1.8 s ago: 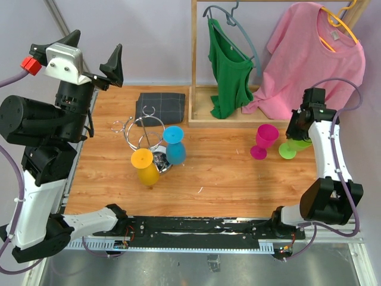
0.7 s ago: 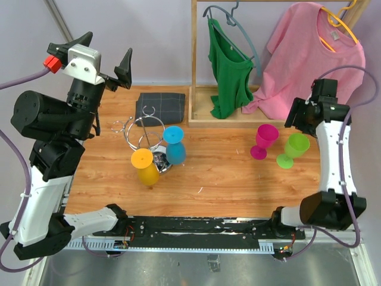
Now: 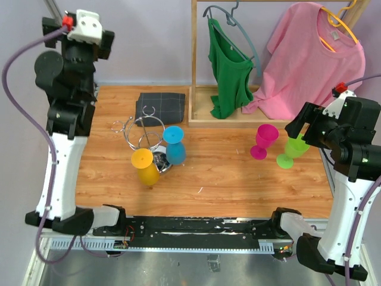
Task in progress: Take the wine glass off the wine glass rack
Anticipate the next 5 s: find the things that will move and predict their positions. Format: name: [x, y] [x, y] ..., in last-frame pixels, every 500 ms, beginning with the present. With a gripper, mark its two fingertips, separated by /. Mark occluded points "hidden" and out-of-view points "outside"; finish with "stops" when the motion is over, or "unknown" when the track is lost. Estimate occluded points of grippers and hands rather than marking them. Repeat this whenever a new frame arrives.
robot's left gripper: [58, 18]/[97, 26] [78, 87]/[106, 85] [99, 125]/[121, 117] [97, 116]/[119, 108] [99, 111]/[120, 104] [101, 109]/[122, 102] stops
robot's right gripper: [287, 127]/[308, 134] [274, 140]/[293, 145] [244, 149]/[261, 151] [190, 155]/[207, 156] [159, 158]/[171, 161] [151, 157]/[158, 161] [148, 159]/[154, 162] [149, 160]/[152, 162] [149, 162]/[150, 162] stops

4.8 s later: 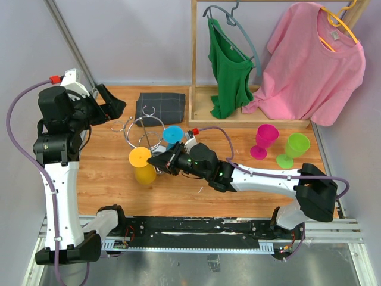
yellow wine glass: [143, 166] [139, 170] [137, 174] [149, 167] [180, 129] [209, 90] [194, 48] [180, 52] [182, 71] [180, 81] [173, 74]
robot's left gripper: [103, 108]/[124, 102] [103, 108]/[124, 102] [103, 105]/[124, 99] [102, 93]/[123, 87] [115, 84]/[132, 78] [136, 72]/[141, 67] [138, 72]/[141, 68] [142, 83]/[144, 81] [142, 83]/[144, 89] [143, 92]/[144, 103] [148, 80]/[149, 93]
robot's right gripper: [148, 160]/[149, 161] [148, 159]/[148, 160] [142, 171]/[142, 171] [154, 165]/[154, 165] [206, 135]/[205, 135] [242, 112]/[242, 112] [204, 54]/[204, 54] [210, 61]/[209, 61] [213, 94]/[212, 94] [215, 93]/[214, 93] [209, 83]/[208, 83]

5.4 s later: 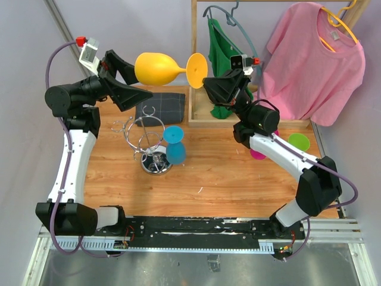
yellow wine glass: [167, 70] [160, 67] [157, 67] [154, 66] [151, 51] [165, 38] [203, 59] [228, 117] [230, 132] [226, 137] [225, 143]
robot's left gripper: [152, 74]/[152, 92] [151, 72]/[152, 92] [151, 78]/[151, 84] [150, 85]/[150, 85] [144, 70]/[144, 70] [162, 50]/[162, 50] [194, 65]/[194, 66] [220, 130]/[220, 131] [225, 143]/[225, 143] [224, 147]/[224, 147] [225, 151]/[225, 152]
robot's right gripper: [204, 78]/[203, 78] [196, 74]/[196, 74] [201, 67]/[200, 67] [198, 66]/[191, 69] [226, 76]/[208, 76] [267, 120]/[253, 95] [279, 132]/[281, 115] [293, 127]/[308, 128] [290, 132]/[309, 136] [284, 139]/[307, 146] [283, 140]/[307, 147]

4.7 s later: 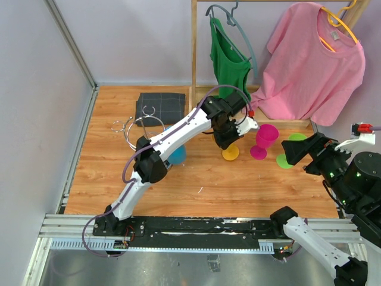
yellow wine glass: [226, 141] [225, 145] [224, 150] stops
robot's left gripper: [226, 149]/[226, 149] [223, 150]/[224, 154] [225, 141]/[227, 158] [226, 128]/[230, 149] [175, 75]/[191, 97] [103, 90]/[125, 96] [90, 108]/[110, 106] [92, 107]/[111, 106] [93, 107]/[112, 106] stops
robot's right gripper: [284, 140]/[308, 147] [282, 141]/[306, 148] [285, 143]/[308, 150] [278, 140]/[301, 146] [239, 114]/[259, 119] [190, 120]/[209, 123] [177, 131]/[186, 136] [175, 130]/[180, 133] [176, 134]/[180, 136] [177, 134]/[179, 136] [174, 134]/[176, 135]

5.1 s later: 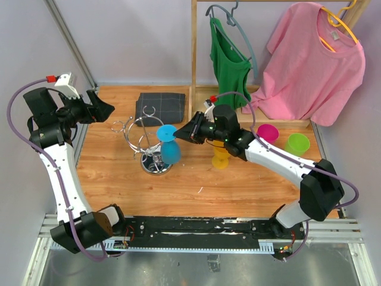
blue wine glass: [169, 145] [171, 142] [180, 138] [194, 132] [212, 115] [176, 79] [174, 68] [181, 69] [181, 71] [169, 75] [161, 82]
robot's left gripper: [95, 107]/[113, 106] [96, 107]/[114, 106] [97, 105]/[114, 105] [98, 105]/[115, 104] [99, 96]/[115, 96] [110, 78]/[115, 77] [148, 69]/[149, 72] [163, 73]/[162, 83] [159, 78]/[157, 92] [158, 81]/[156, 94] [157, 90]/[157, 91]
robot's right gripper: [174, 134]/[175, 136] [174, 134]/[174, 135] [184, 129]/[185, 130] [198, 132]/[198, 132] [222, 116]/[222, 116] [192, 77]/[192, 77] [198, 71]/[197, 71] [208, 77]/[207, 77] [218, 77]/[217, 77] [207, 77]/[206, 77] [199, 79]/[199, 80]

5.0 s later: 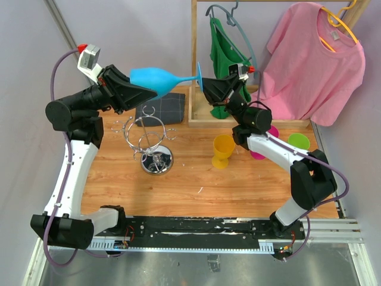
blue wine glass: [161, 82] [166, 68] [205, 81] [229, 109] [214, 132] [198, 138] [198, 150] [200, 159] stops
robot's left gripper: [157, 91]/[157, 91] [157, 81]/[157, 82] [204, 82]/[204, 83] [227, 118]/[227, 119] [213, 140]/[213, 140] [197, 150]/[197, 150] [194, 163]/[194, 164] [200, 170]/[200, 170] [203, 169]/[204, 170] [206, 158]/[208, 169] [186, 87]/[197, 99]
robot's right gripper: [200, 79]/[198, 80] [237, 99]/[221, 98] [253, 122]/[252, 112] [268, 136]/[282, 134] [271, 142]/[288, 143] [269, 141]/[286, 142] [268, 144]/[285, 145] [270, 147]/[287, 149] [271, 149]/[288, 150] [271, 150]/[289, 151] [259, 127]/[281, 131]

